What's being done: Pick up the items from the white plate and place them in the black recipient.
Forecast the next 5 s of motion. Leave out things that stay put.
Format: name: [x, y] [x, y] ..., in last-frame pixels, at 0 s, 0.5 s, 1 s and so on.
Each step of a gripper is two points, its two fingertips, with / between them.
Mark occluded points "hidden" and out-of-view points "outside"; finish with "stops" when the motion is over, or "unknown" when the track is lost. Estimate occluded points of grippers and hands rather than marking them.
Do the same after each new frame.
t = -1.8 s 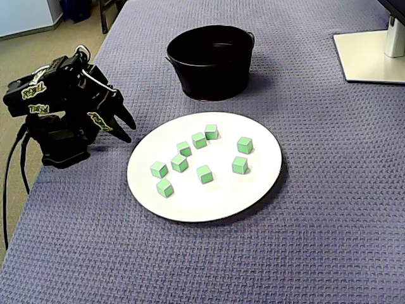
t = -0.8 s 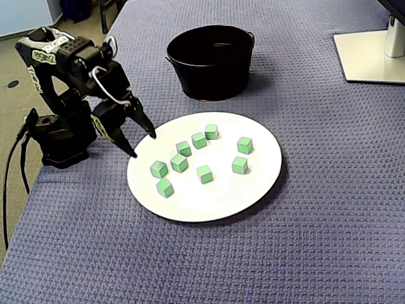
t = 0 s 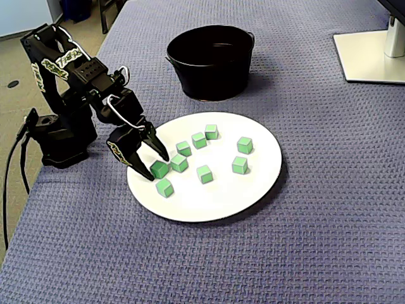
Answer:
green cube: [159, 169] [154, 151] [181, 84] [210, 29] [211, 63] stops
green cube: [179, 163] [179, 163] [179, 163] [179, 163] [179, 163] [179, 163] [179, 163] [179, 163] [179, 163] [180, 132] [195, 47]
gripper: [155, 183]/[166, 173] [154, 174]/[156, 173] [175, 56]/[176, 54] [215, 40]/[215, 39] [207, 38]/[216, 23] [186, 112]/[209, 100] [168, 153]/[190, 140] [171, 171]/[192, 157] [178, 179]/[187, 172] [178, 165]/[181, 164] [198, 30]/[199, 28]

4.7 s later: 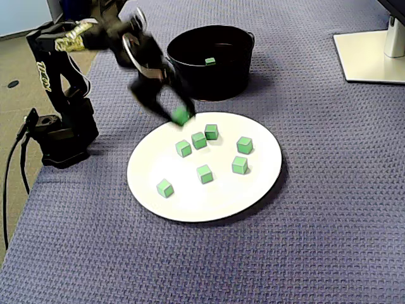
green cube: [180, 116] [205, 1] [216, 49] hidden hidden hidden hidden hidden hidden hidden hidden
green cube: [184, 149] [184, 149] [184, 149] [184, 149] [184, 149] [184, 149] [180, 129] [175, 96] hidden hidden hidden
gripper: [182, 127]/[184, 126] [208, 6]/[209, 4] [216, 49]/[221, 43] [189, 74]/[192, 63] [185, 132]/[185, 117] [189, 161]/[188, 146] [190, 164]/[190, 162] [175, 104]/[176, 103] [204, 17]/[205, 15] [201, 44]/[208, 34] [177, 78]/[178, 71]

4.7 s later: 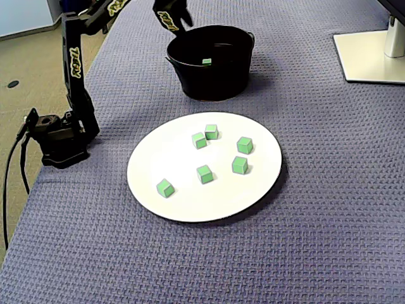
green cube: [199, 141] [199, 141] [199, 141] [199, 141] [190, 124] [187, 63] [204, 33] [204, 67] hidden [204, 67] [204, 67]
gripper: [190, 44]/[194, 34] [174, 100]/[174, 92] [196, 134]/[197, 123] [205, 151]/[206, 140] [201, 150]/[201, 149] [187, 47]/[188, 45] [216, 36]/[217, 34] [204, 56]/[233, 35] [198, 121]/[229, 120] [199, 132]/[225, 134] [202, 135]/[206, 135]

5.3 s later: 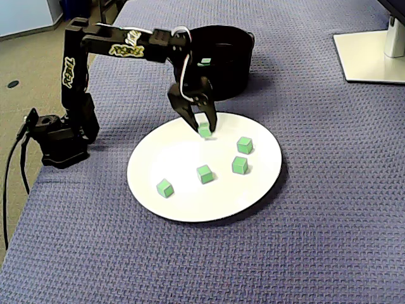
green cube: [204, 130] [201, 101] [197, 72] [196, 66] stops
green cube: [165, 188] [165, 188] [165, 188] [165, 188] [165, 188] [165, 188] [165, 189] [163, 153] [203, 1] [215, 65] hidden
gripper: [200, 130]/[202, 131] [207, 14]/[208, 12] [196, 60]/[201, 48] [153, 103]/[180, 84] [139, 187]/[172, 167] [156, 198]/[179, 182] [166, 204]/[170, 201] [162, 166]/[165, 165] [208, 8]/[209, 7] [206, 56]/[215, 44] [183, 110]/[228, 84]

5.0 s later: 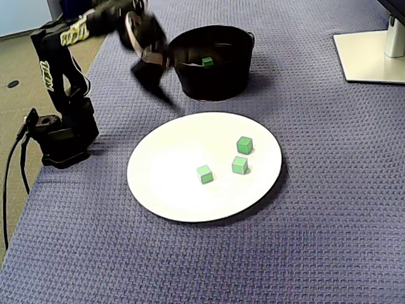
green cube: [204, 174] [204, 174] [204, 174] [188, 99] [171, 23] [207, 49] hidden hidden hidden hidden hidden
gripper: [183, 110]/[228, 84] [181, 185]/[219, 179] [192, 184]/[205, 181] [197, 178]/[199, 177] [171, 26]/[172, 24] [207, 44]/[209, 42] [197, 51]/[215, 30] [230, 101]/[248, 74] [242, 136]/[258, 108] [245, 147]/[260, 120] [247, 157]/[260, 136]

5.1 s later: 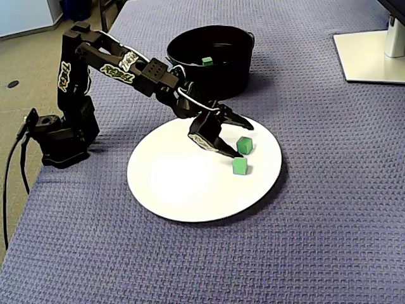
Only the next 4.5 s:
green cube: [245, 145] [241, 150] [216, 18] [211, 43] hidden hidden hidden hidden hidden hidden
green cube: [240, 166] [240, 166] [240, 166] [240, 166] [240, 166] [240, 166] [240, 166] [240, 169] [239, 130] [238, 61]
gripper: [247, 159]/[259, 140] [245, 160]/[247, 158] [216, 20]/[217, 18] [202, 33]/[203, 31] [202, 41]/[212, 20] [218, 149]/[236, 124] [236, 173]/[251, 147] [240, 179]/[250, 162] [241, 182]/[243, 180] [248, 122]/[249, 120]

